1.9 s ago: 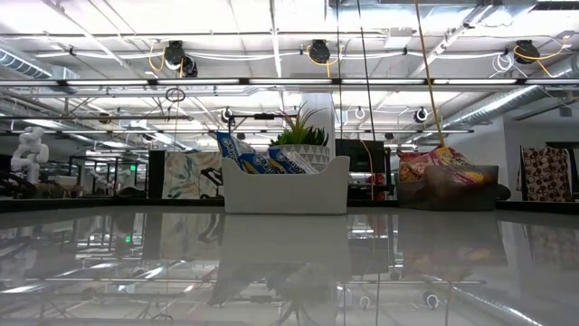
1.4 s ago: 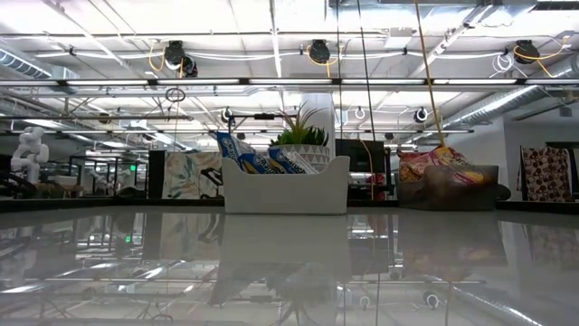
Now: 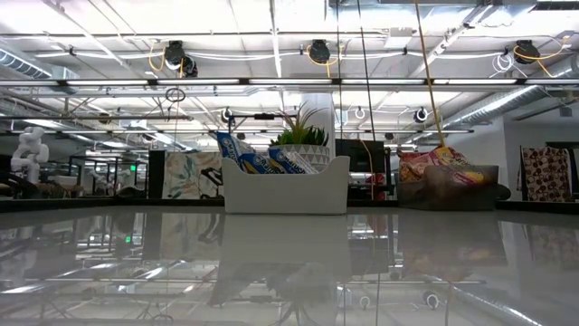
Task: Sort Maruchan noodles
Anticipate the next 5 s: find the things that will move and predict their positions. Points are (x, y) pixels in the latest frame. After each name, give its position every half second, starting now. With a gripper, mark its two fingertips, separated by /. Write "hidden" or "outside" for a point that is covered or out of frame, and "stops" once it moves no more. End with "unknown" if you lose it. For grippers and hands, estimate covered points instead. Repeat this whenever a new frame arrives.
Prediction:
robot's left gripper: outside outside outside outside outside (260, 5)/(259, 3) (244, 87)/(242, 86) (228, 97)/(227, 95) (213, 112)/(211, 110) (181, 129)/(180, 128) (165, 127)/(163, 125)
robot's right gripper: outside outside outside outside outside outside outside (476, 27)/(476, 27) (453, 66)/(453, 66) (451, 59)/(451, 59) (460, 75)/(460, 75)

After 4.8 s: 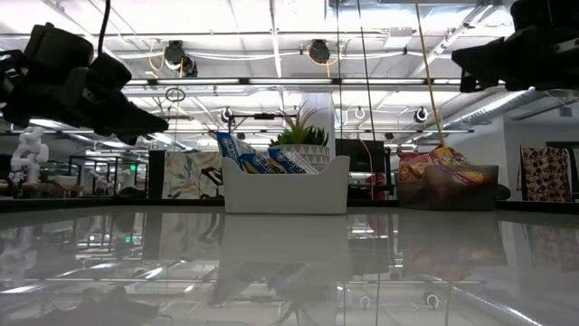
robot's left gripper: (169, 127)/(167, 125) (164, 130)/(162, 129) (164, 128)/(163, 126) (166, 123)/(165, 120) (166, 120)/(164, 117) (166, 120)/(165, 118) (165, 128)/(164, 126) (163, 135)/(161, 133) (162, 137)/(160, 135) (161, 130)/(159, 128) (167, 108)/(165, 105)
robot's right gripper: (457, 75)/(457, 75) (463, 75)/(463, 75) (457, 87)/(457, 87) (475, 70)/(475, 70) (458, 92)/(458, 92) (459, 96)/(459, 96) (461, 96)/(461, 96) (461, 94)/(461, 94) (466, 94)/(466, 94) stops

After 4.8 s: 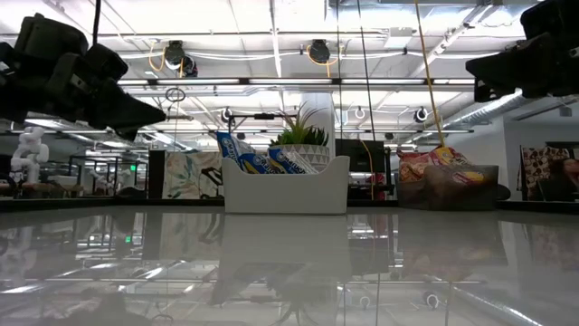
robot's left gripper: (165, 117)/(163, 115) (165, 105)/(163, 103) (163, 115)/(161, 112) (164, 115)/(162, 113) (163, 105)/(161, 103) (154, 102)/(151, 99) (144, 105)/(141, 102) (126, 101)/(121, 98) (78, 129)/(70, 126) (107, 101)/(101, 98) (116, 67)/(111, 64)

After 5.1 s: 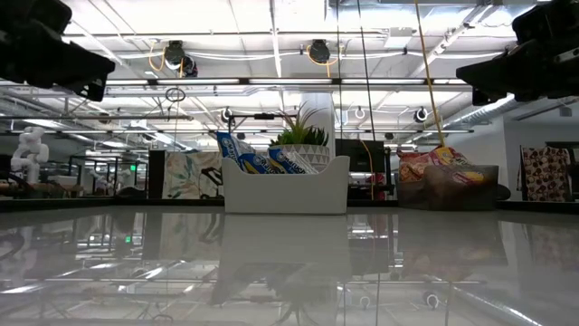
robot's left gripper: (113, 67)/(108, 65) (117, 62)/(112, 60) (121, 67)/(117, 65) (124, 71)/(120, 69) (124, 71)/(119, 69) (127, 73)/(123, 71) (129, 74)/(125, 72) (130, 69)/(126, 66) stops

